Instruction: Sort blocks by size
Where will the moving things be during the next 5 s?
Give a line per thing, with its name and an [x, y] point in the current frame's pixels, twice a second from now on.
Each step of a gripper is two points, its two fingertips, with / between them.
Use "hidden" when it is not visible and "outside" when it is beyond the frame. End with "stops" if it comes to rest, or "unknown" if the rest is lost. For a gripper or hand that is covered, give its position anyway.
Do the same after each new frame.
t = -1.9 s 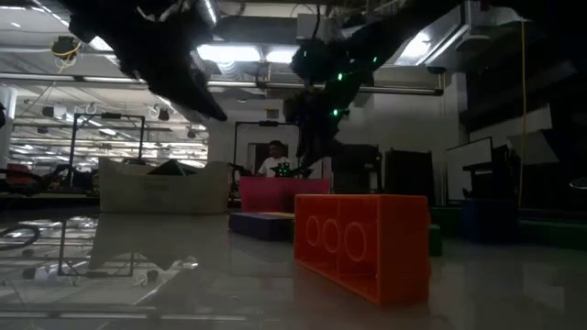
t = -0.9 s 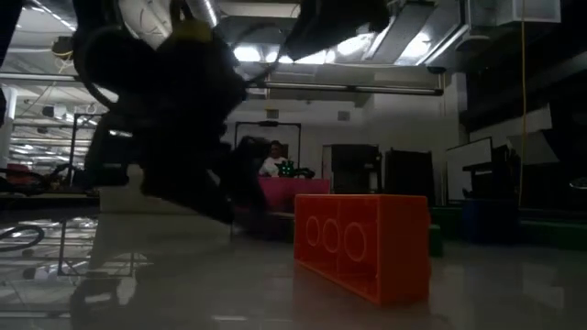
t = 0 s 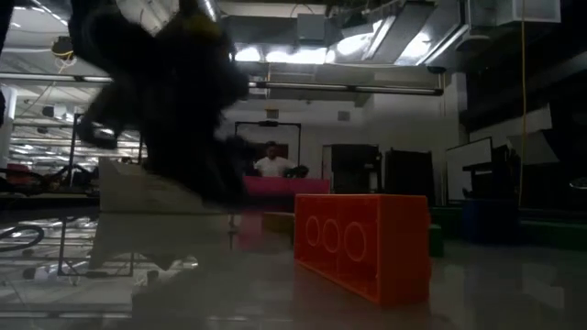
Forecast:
flat purple block: [260, 204] [206, 144] [173, 134] hidden hidden hidden hidden hidden hidden hidden hidden
large orange brick: [362, 246] [362, 246] [362, 246] [362, 246] [362, 246] [363, 246] [363, 246] [267, 178] [206, 141] [198, 150] [191, 160]
robot's left gripper: [240, 201]/[227, 200] [192, 120]/[186, 122] [162, 122]/[162, 126] [159, 132]/[160, 139] [158, 134]/[160, 141] [158, 134]/[160, 141] [158, 134]/[160, 141] [166, 141]/[164, 144] [171, 138]/[167, 139] [162, 142]/[157, 143] [165, 141]/[161, 141]
robot's right gripper: outside outside/[325, 54] [316, 32]/[332, 89] [350, 13]/[366, 85] [359, 47]/[393, 117] [314, 114]/[359, 166] [301, 223]/[352, 253] [222, 162]/[240, 172] [193, 125]/[200, 125] [201, 133]/[208, 133] [195, 127]/[207, 127]

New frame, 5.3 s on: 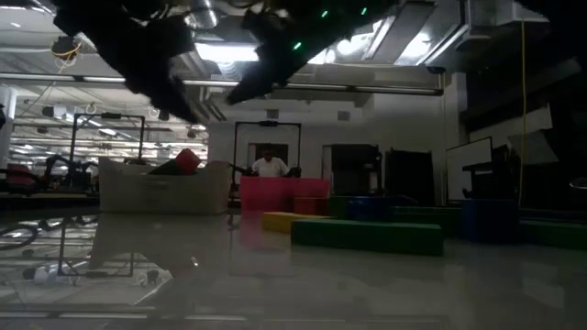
flat yellow block: [295, 224] [296, 224] [297, 224] [284, 212] [251, 183] [218, 154] hidden hidden hidden hidden hidden
long green block: [367, 237] [367, 237] [367, 237] [367, 237] [367, 237] [367, 237] [367, 237] [367, 237] [367, 237] [335, 216] [283, 181]
robot's left gripper: [195, 123]/[189, 117] [253, 137]/[240, 134] [281, 204]/[266, 206] [286, 232]/[275, 234] [246, 178]/[238, 177] [203, 127]/[203, 130] [178, 149]/[179, 154] [177, 149]/[179, 157] [177, 149]/[179, 156] [180, 141]/[182, 147] [194, 113]/[196, 117]
robot's right gripper: [229, 94]/[233, 92] [314, 75]/[309, 75] [343, 92]/[335, 92] [359, 117]/[350, 118] [358, 122]/[343, 124] [348, 126]/[329, 127] [368, 153]/[347, 157] [403, 166]/[388, 181] [410, 206]/[400, 211] [395, 238]/[393, 235] [241, 119]/[248, 125]

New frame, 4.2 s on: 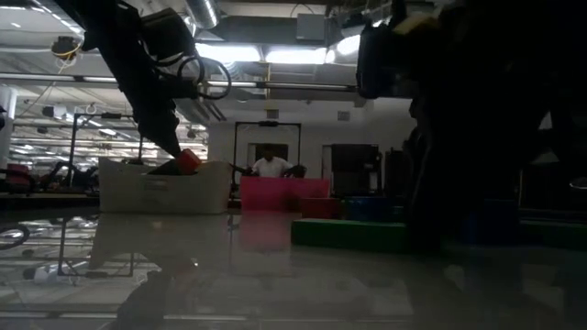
long green block: [367, 237] [314, 202] [262, 167] [209, 133] hidden hidden hidden hidden hidden hidden hidden
robot's left gripper: [177, 149]/[179, 156] [188, 128]/[190, 134] [194, 101]/[196, 105] [187, 77]/[190, 77] [187, 77]/[190, 77] [188, 89]/[187, 82] [228, 100]/[219, 89] [281, 152]/[273, 147] [322, 182]/[314, 180] [331, 210]/[323, 211] [321, 224]/[313, 226]
robot's right gripper: [407, 237]/[399, 233] [360, 208]/[359, 209] [226, 122]/[233, 122] [214, 133]/[222, 134] [199, 130]/[209, 132] [211, 124]/[221, 122] [290, 99]/[288, 99] [342, 95]/[329, 97] [354, 85]/[337, 88] [362, 75]/[342, 80] [378, 53]/[350, 63]

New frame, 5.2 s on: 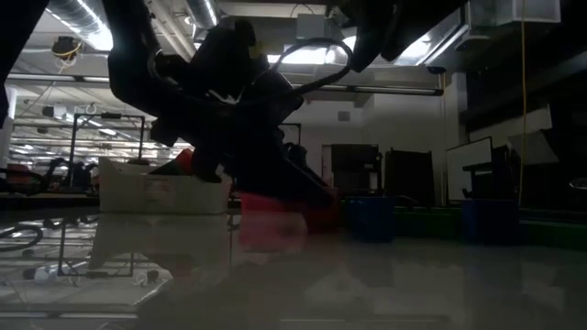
small red brick: [321, 210] [304, 182] [287, 154] [271, 126] [263, 145] hidden hidden hidden hidden hidden hidden
wide green studded brick: [425, 222] [425, 222] [425, 222] [425, 222] [425, 222] [425, 222] [425, 222] [424, 223] [424, 226] [434, 227] [438, 228]
robot's left gripper: [321, 227]/[310, 230] [315, 236]/[302, 244] [314, 165]/[309, 165] [271, 128]/[275, 130] [259, 154]/[264, 158] [259, 155]/[267, 158] [263, 158]/[269, 163] [263, 160]/[268, 164] stops
robot's right gripper: [382, 49]/[353, 60] [380, 48]/[352, 60] [376, 62]/[352, 75] [358, 84]/[340, 87] [344, 131]/[320, 122] [356, 166]/[320, 152] [373, 189]/[334, 179] [364, 198]/[338, 191] [348, 197]/[346, 196] [340, 194]/[338, 193] [353, 197]/[330, 192]

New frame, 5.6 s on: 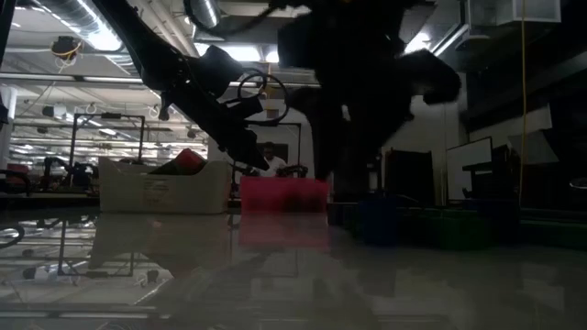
small green brick: [359, 218] [359, 218] [359, 218] [355, 218] [344, 218] [333, 218] [305, 196] [271, 164] hidden hidden hidden
robot's left gripper: [261, 162]/[265, 167] [256, 168]/[261, 173] [256, 169]/[260, 174] [256, 169]/[260, 174] [256, 169]/[260, 174] [255, 170]/[259, 175] [253, 155]/[257, 161] [218, 110]/[220, 111] [208, 117]/[206, 111] [245, 110]/[239, 98] [298, 114]/[288, 98]
robot's right gripper: [342, 172]/[318, 168] [380, 172]/[337, 166] [382, 179]/[340, 173] [384, 196]/[341, 189] [374, 209]/[330, 201] [346, 211]/[313, 203] [308, 197]/[291, 191] [272, 145]/[266, 138] [288, 148]/[285, 143] [292, 152]/[289, 142] [320, 123]/[316, 116]

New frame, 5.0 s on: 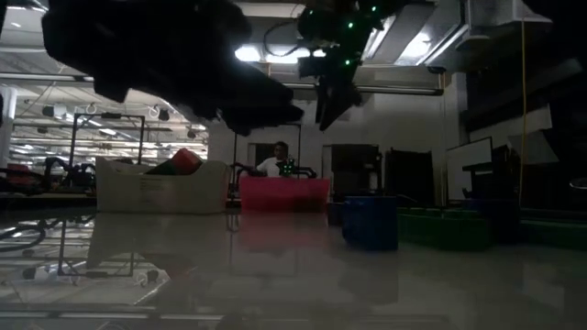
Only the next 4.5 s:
small blue brick: [371, 223] [371, 223] [371, 223] [368, 223] [368, 224] [371, 196] [355, 134] hidden hidden hidden
robot's left gripper: [298, 114]/[288, 98] [361, 149]/[341, 146] [381, 190]/[359, 199] [362, 214]/[331, 223] [356, 216]/[339, 221] [359, 207]/[346, 210] [354, 124]/[350, 122] [297, 128]/[299, 131] [272, 153]/[276, 156] [268, 159]/[275, 164]
robot's right gripper: [320, 123]/[316, 116] [331, 113]/[319, 110] [345, 95]/[325, 94] [362, 77]/[334, 78] [375, 61]/[348, 69] [400, 39]/[367, 54] [481, 76]/[439, 83] [495, 111]/[448, 111] [484, 132]/[439, 130] [492, 156]/[449, 153]

